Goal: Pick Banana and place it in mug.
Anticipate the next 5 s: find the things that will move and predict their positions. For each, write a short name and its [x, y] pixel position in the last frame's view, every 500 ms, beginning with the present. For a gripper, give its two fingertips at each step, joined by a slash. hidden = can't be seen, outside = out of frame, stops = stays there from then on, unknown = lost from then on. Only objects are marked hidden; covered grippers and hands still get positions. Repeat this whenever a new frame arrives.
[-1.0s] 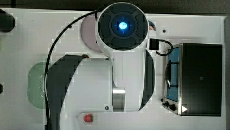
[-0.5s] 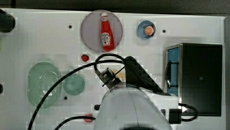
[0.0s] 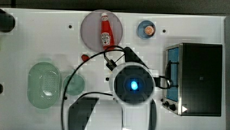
yellow peeled banana: [117, 76] [117, 76] [117, 76] [117, 76] [117, 76] hidden [123, 77] [107, 81] [89, 85] [72, 90] [74, 89]
gripper: [130, 86]/[114, 69] [126, 98]/[114, 87] [132, 79]/[117, 72] [132, 82]/[118, 77] [127, 79]/[116, 76] [124, 80]/[118, 78] [129, 80]/[122, 78] [130, 83]/[122, 81] [100, 85]/[91, 82] [63, 95]/[55, 92] [62, 92]/[55, 88]

